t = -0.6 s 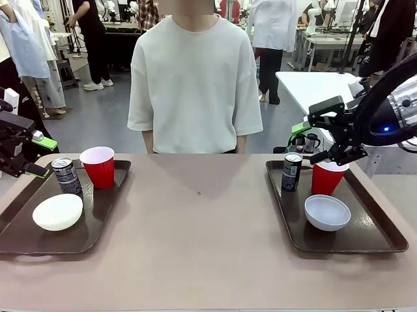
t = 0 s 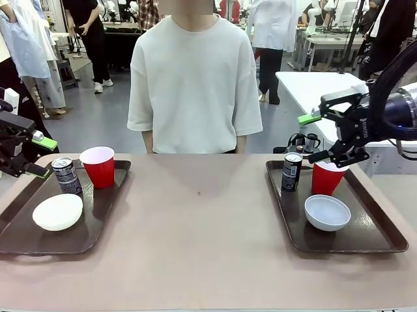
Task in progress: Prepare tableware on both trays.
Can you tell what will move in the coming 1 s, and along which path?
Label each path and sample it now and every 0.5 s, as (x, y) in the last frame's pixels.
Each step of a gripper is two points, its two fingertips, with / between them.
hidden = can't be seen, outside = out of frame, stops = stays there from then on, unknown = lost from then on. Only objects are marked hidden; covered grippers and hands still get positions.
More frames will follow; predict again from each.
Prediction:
robot's right gripper: (309, 160)/(299, 124) (308, 164)/(294, 131) (308, 163)/(294, 131)

